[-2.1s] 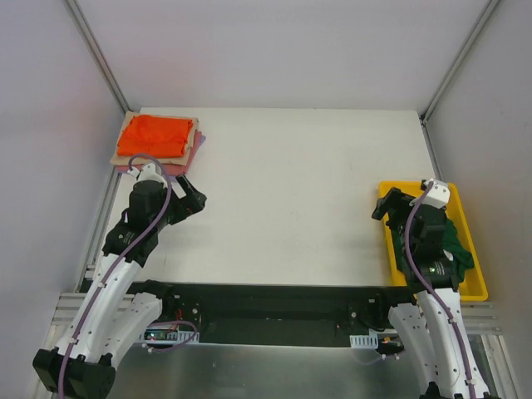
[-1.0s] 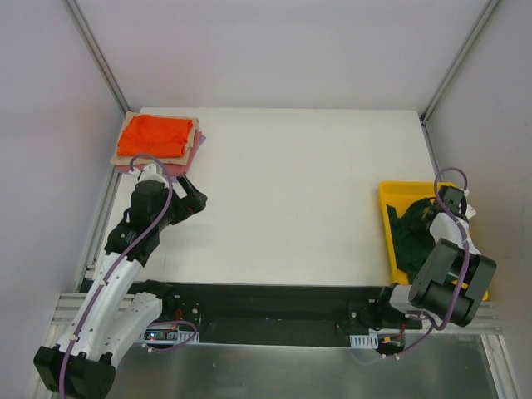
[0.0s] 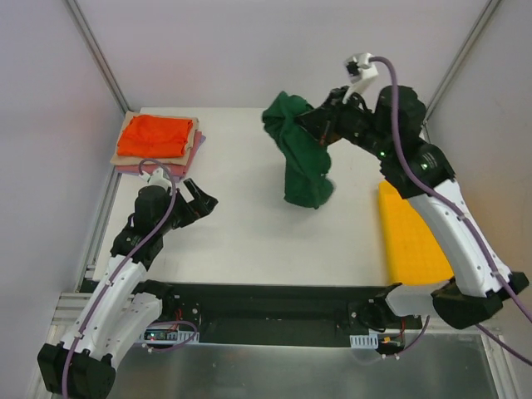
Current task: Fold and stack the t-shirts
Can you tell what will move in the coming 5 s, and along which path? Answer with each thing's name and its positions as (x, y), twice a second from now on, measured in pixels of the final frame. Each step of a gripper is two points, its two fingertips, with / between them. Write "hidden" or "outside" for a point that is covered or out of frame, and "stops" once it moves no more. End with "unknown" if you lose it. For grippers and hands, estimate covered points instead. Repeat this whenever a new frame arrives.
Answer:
dark green t-shirt: (301, 151) (297, 187) (295, 202) (295, 202) (293, 202) (283, 202) (274, 178) (277, 191) (293, 213) (298, 219) (299, 213)
robot's left gripper: (194, 209)/(216, 199) (189, 215)/(211, 202) (212, 226)/(231, 215) (240, 217)/(242, 216) (231, 205)/(231, 205) (220, 197)/(220, 197) (181, 121)/(181, 121) (139, 118)/(139, 118) (198, 181)/(219, 172) (185, 197)/(209, 183) (181, 213)/(202, 196)
robot's right gripper: (301, 116)/(302, 116) (335, 175)/(357, 181) (335, 205)/(362, 208) (338, 229)/(365, 231) (336, 235)/(362, 237) (342, 220)/(342, 220) (392, 143)/(392, 143) (432, 140)/(432, 140) (376, 147)/(385, 147) (304, 182)/(331, 175) (275, 246)/(300, 242)

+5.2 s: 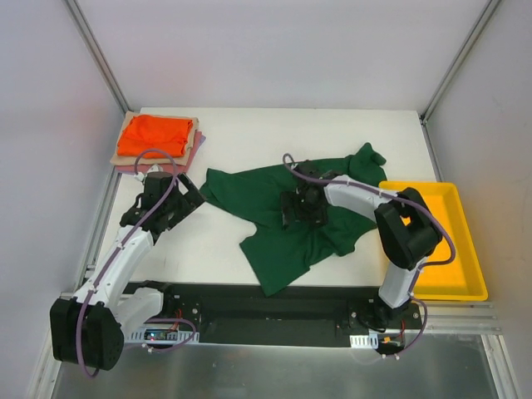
dark green t-shirt: (300, 210) (321, 186) (327, 180) (327, 180) (327, 178) (325, 176) (316, 174) (299, 179) (300, 188) (295, 209) (290, 223)
robot's left gripper: (184, 215)/(205, 198) (198, 218)/(218, 202) (207, 196)/(227, 182) (222, 196)/(242, 185) (229, 190)/(246, 182) (236, 181)/(239, 180) (231, 160)/(231, 160) (185, 112)/(185, 112) (161, 96)/(161, 96) (212, 132)/(237, 126) (218, 160)/(243, 154)
robot's right gripper: (285, 229)/(310, 229) (320, 186)/(347, 186) (307, 250)/(333, 246) (316, 249)/(325, 249) (329, 233)/(329, 233) (337, 232)/(337, 232) (364, 197)/(364, 197) (434, 136)/(434, 136) (477, 105)/(477, 105) (373, 101)/(377, 100) (346, 151)/(373, 149)

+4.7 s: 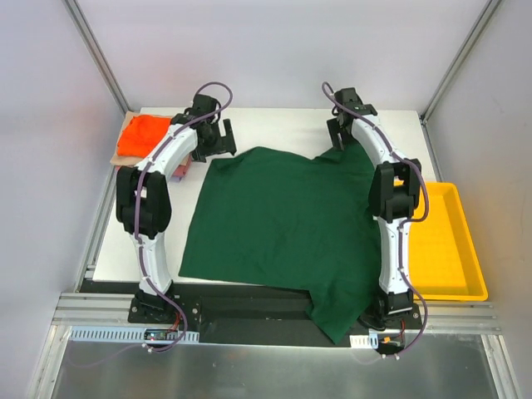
dark green t-shirt: (290, 224) (290, 222) (290, 221) (290, 207) (291, 190) stops
robot's left gripper: (209, 159)/(234, 153) (219, 185)/(244, 180) (212, 195)/(237, 188) (214, 180)/(236, 171) (218, 166)/(240, 157) (194, 185)/(220, 175) (173, 251)/(193, 236) (187, 238)/(194, 231) (193, 232)/(193, 232) stops
robot's right gripper: (346, 147)/(370, 140) (336, 175)/(364, 176) (330, 195)/(355, 198) (324, 166)/(346, 170) (324, 148)/(344, 154) (335, 155)/(362, 156) (342, 198)/(367, 204) (341, 207)/(365, 215) (339, 227)/(367, 231) (323, 281)/(340, 276) (336, 278)/(337, 278)

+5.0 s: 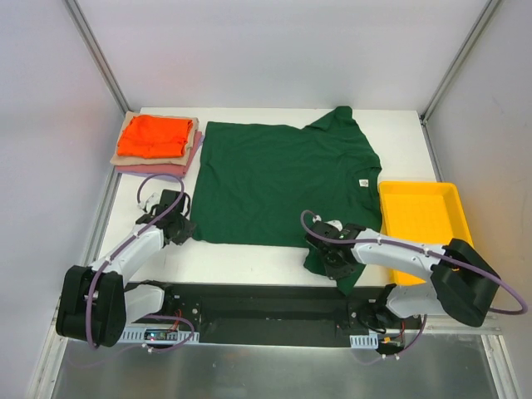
dark green t-shirt: (291, 190) (286, 193) (284, 199) (284, 189) (285, 186) (285, 185) (285, 185) (285, 185) (285, 187) (279, 213) (278, 216)
robot's left gripper: (191, 233)/(191, 233) (177, 233)/(177, 233) (173, 235)/(173, 235) (180, 208)/(180, 208) (188, 188)/(189, 188) (175, 190)/(194, 169) (200, 203)/(220, 186) (202, 190)/(222, 174) (215, 201)/(235, 188) (195, 248)/(216, 233) (180, 209)/(203, 192)
robot's right gripper: (337, 278)/(337, 278) (332, 286)/(332, 286) (339, 264)/(339, 264) (347, 219)/(347, 219) (348, 194)/(348, 194) (337, 186)/(364, 184) (303, 203)/(324, 211) (293, 166)/(315, 172) (313, 216)/(337, 220) (319, 248)/(344, 250) (318, 223)/(344, 227)

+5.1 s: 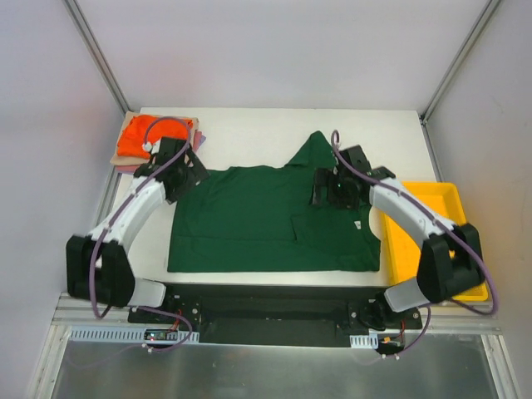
dark green t-shirt: (278, 216) (278, 216) (278, 216) (278, 216) (278, 217) (276, 220) (277, 231) stops
robot's left gripper: (182, 194)/(205, 178) (193, 170)/(209, 162) (191, 170)/(203, 165) (199, 174)/(199, 174) (199, 176)/(199, 176) (196, 184)/(196, 184) (189, 203)/(189, 203) (179, 228)/(186, 224) (175, 229)/(200, 214) (186, 234)/(210, 219) (184, 235)/(208, 221)
robot's right gripper: (311, 203)/(336, 206) (306, 132)/(328, 140) (296, 129)/(314, 141) (301, 138)/(304, 140) (321, 145)/(321, 145) (329, 156)/(329, 156) (339, 191)/(339, 191) (340, 229)/(341, 230) (325, 246)/(346, 250) (288, 250)/(306, 247) (304, 235)/(321, 230)

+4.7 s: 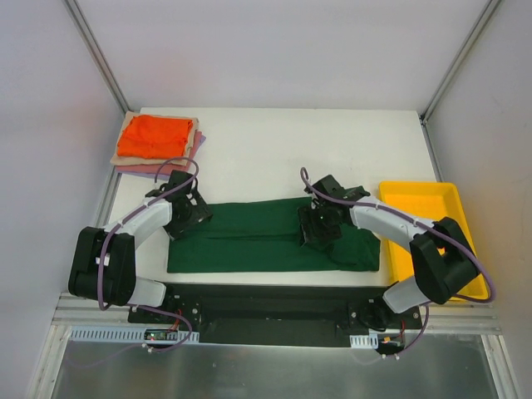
dark green t-shirt: (277, 234) (277, 234) (277, 234) (277, 234) (277, 234) (276, 235) (276, 235) (276, 221) (275, 191) stops
robot's left gripper: (185, 235)/(208, 220) (184, 235)/(208, 221) (184, 235)/(208, 221) (184, 235)/(208, 221) (184, 234)/(208, 220) (181, 227)/(204, 212) (186, 219)/(210, 204) (199, 235)/(223, 222) (248, 240)/(273, 233) (194, 242)/(218, 228) (209, 250)/(218, 245)
robot's right gripper: (301, 244)/(319, 242) (304, 244)/(319, 236) (304, 247)/(316, 238) (315, 249)/(322, 244) (319, 244)/(319, 244) (296, 254)/(300, 252) (301, 239)/(326, 241) (319, 206)/(340, 220) (305, 143)/(325, 153) (257, 245)/(273, 225) (254, 277)/(264, 256)

